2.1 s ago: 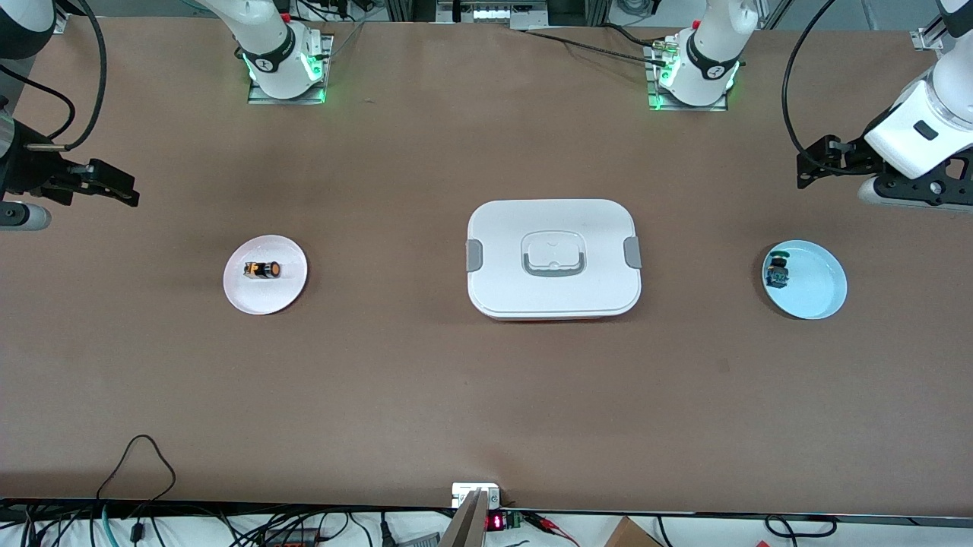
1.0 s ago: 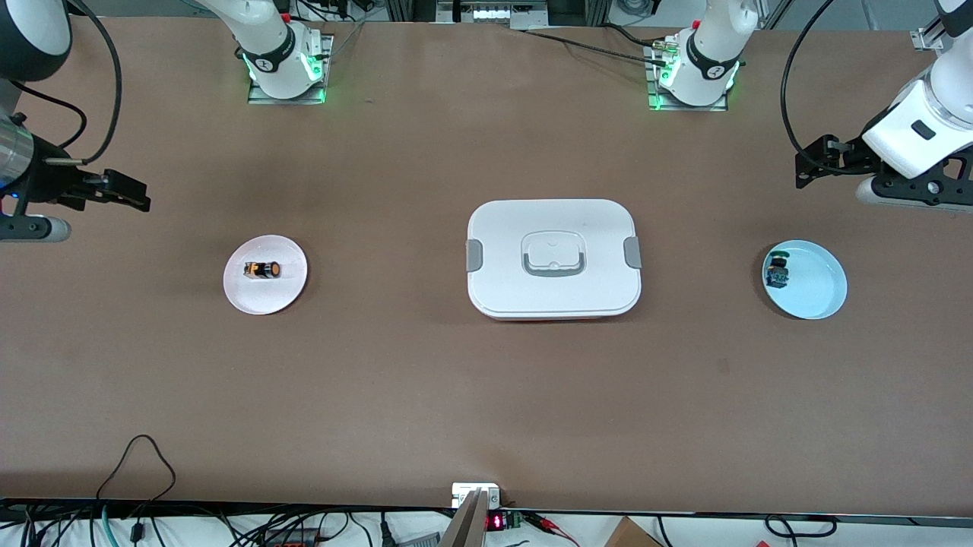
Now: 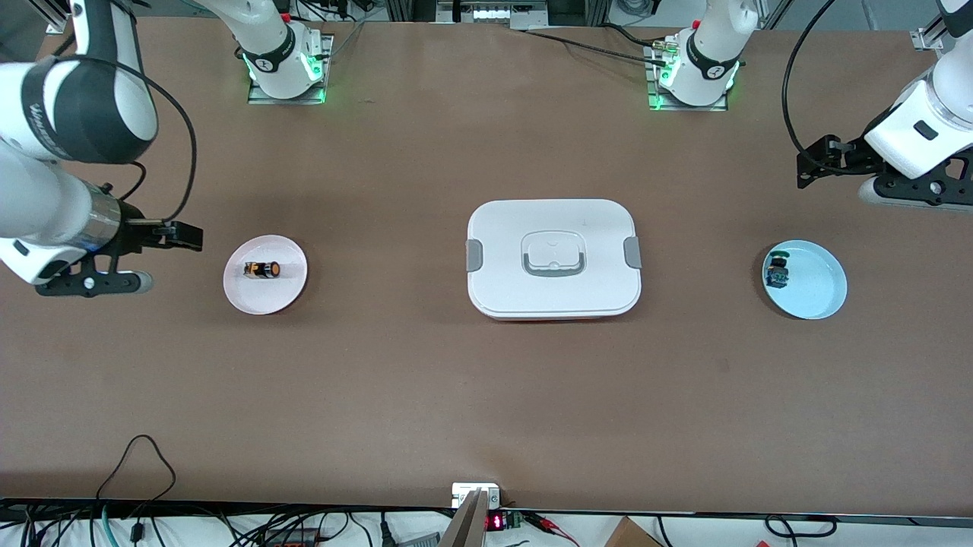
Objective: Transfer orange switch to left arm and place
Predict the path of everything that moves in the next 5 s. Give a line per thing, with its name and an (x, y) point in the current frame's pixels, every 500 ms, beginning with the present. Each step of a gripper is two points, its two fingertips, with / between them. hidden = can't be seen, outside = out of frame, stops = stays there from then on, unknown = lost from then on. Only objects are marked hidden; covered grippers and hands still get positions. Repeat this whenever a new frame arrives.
robot's right gripper: (142, 247)/(197, 246) (167, 266)/(218, 265) (188, 280)/(235, 279) (213, 278)/(255, 277) (224, 274)/(264, 275) (231, 271)/(271, 271) (240, 269)/(277, 268) stops

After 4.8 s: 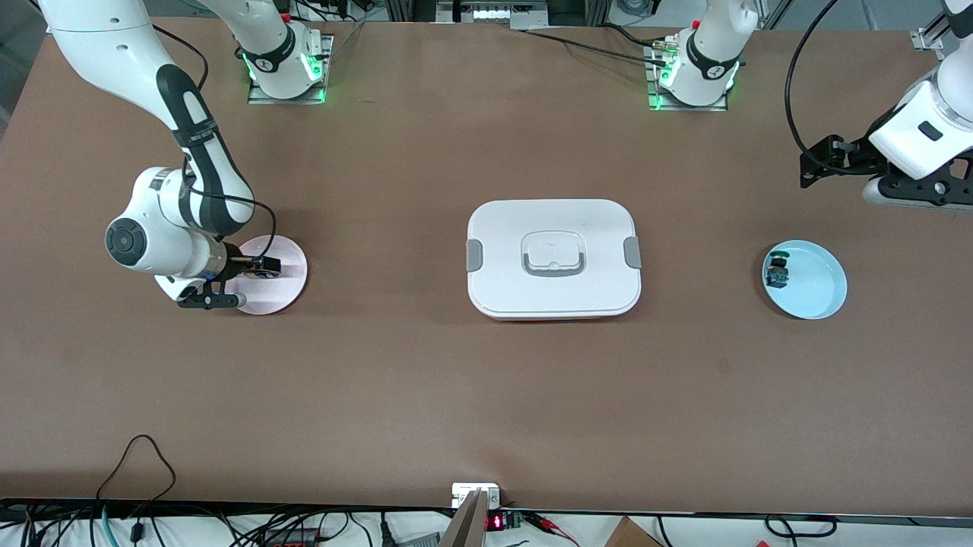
orange and black switch: (261, 269) (261, 269) (261, 269) (264, 269) (252, 267) (254, 257) (307, 233) (392, 201) (477, 169) (525, 154) (543, 147)
robot's left gripper: (804, 183)/(866, 188) (804, 183)/(866, 188) (804, 182)/(866, 187) (804, 182)/(866, 187) (804, 182)/(867, 187) (800, 173)/(861, 178) (771, 161)/(823, 167) (724, 165)/(745, 173) (676, 160)/(671, 171) (589, 165)/(582, 179) (552, 147)/(549, 165)
robot's right gripper: (239, 269)/(276, 269) (243, 270)/(279, 270) (251, 271)/(278, 270) (253, 274)/(280, 272) (234, 275)/(264, 270) (234, 273)/(266, 262) (291, 247)/(321, 221) (369, 224)/(382, 183) (485, 191)/(488, 145) (537, 176)/(535, 129) (557, 164)/(553, 116)

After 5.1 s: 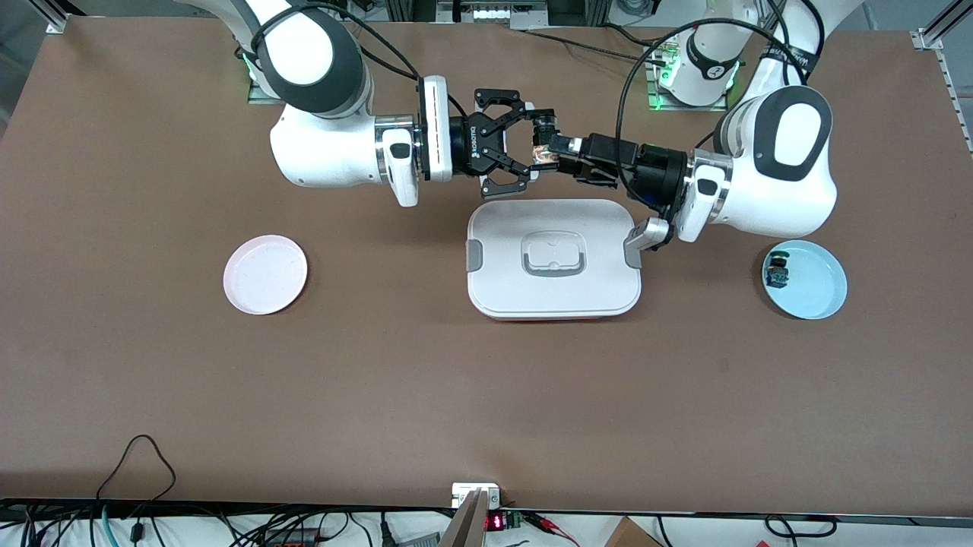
orange and black switch: (544, 146) (543, 154) (540, 163) (540, 164) (540, 165) (543, 167) (546, 169) (563, 178) (628, 195) (705, 226) (769, 262)
robot's left gripper: (552, 144)/(549, 162) (547, 134)/(546, 147) (545, 137)/(544, 144) (545, 140)/(544, 147) (545, 140)/(544, 147) (545, 142)/(545, 149) (548, 145)/(548, 153) (557, 152)/(558, 160) (620, 169)/(627, 179) (695, 203)/(707, 216) (795, 238)/(807, 253)
robot's right gripper: (557, 164)/(553, 117) (553, 174)/(552, 127) (551, 181)/(550, 134) (550, 184)/(550, 137) (550, 184)/(550, 136) (550, 186)/(550, 123) (542, 192)/(543, 128) (474, 231)/(484, 166) (406, 246)/(417, 184) (370, 240)/(380, 182) (333, 233)/(360, 196)

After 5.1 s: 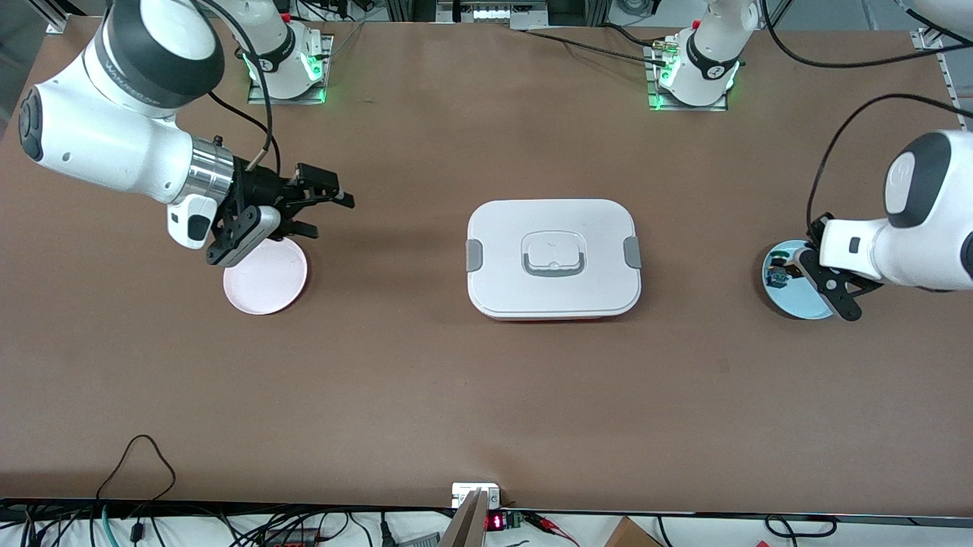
orange and black switch: (785, 272) (800, 281) (814, 290) stops
robot's left gripper: (810, 244)/(822, 259) (855, 280)/(863, 296) (831, 275)/(837, 290) (823, 280)/(826, 295) (823, 281)/(826, 297) (830, 271)/(835, 310) (858, 240)/(872, 283) (837, 235)/(872, 271) (807, 207)/(857, 233) (804, 206)/(865, 216) (819, 200)/(881, 200)
robot's right gripper: (315, 233)/(349, 205) (210, 220)/(260, 208) (91, 212)/(152, 211) (78, 210)/(139, 211) (72, 206)/(133, 207) (76, 205)/(138, 204) (75, 203)/(137, 202) stops

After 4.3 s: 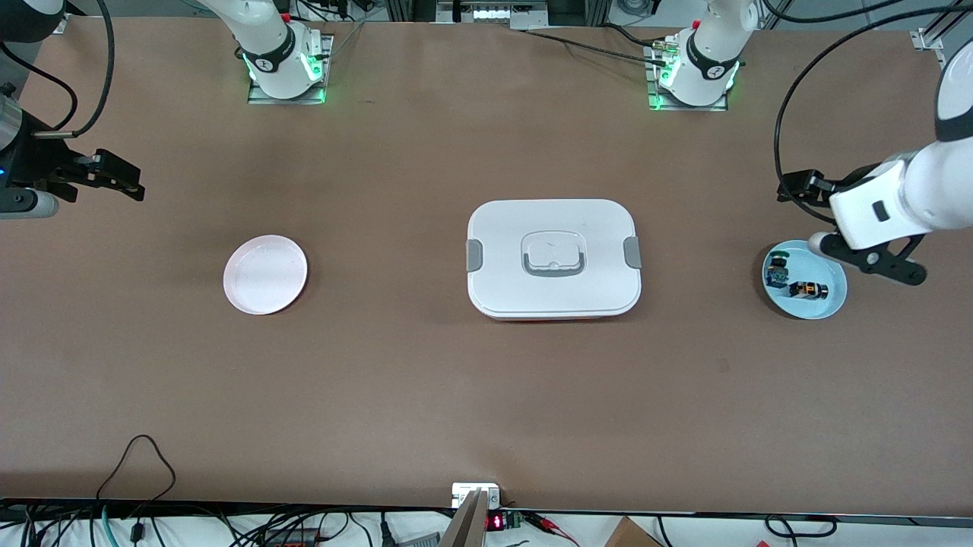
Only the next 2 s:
robot's left gripper: (783, 195)/(839, 215) (821, 214)/(884, 213) (813, 192)/(876, 194) (820, 196)/(882, 198) (821, 203)/(883, 205)

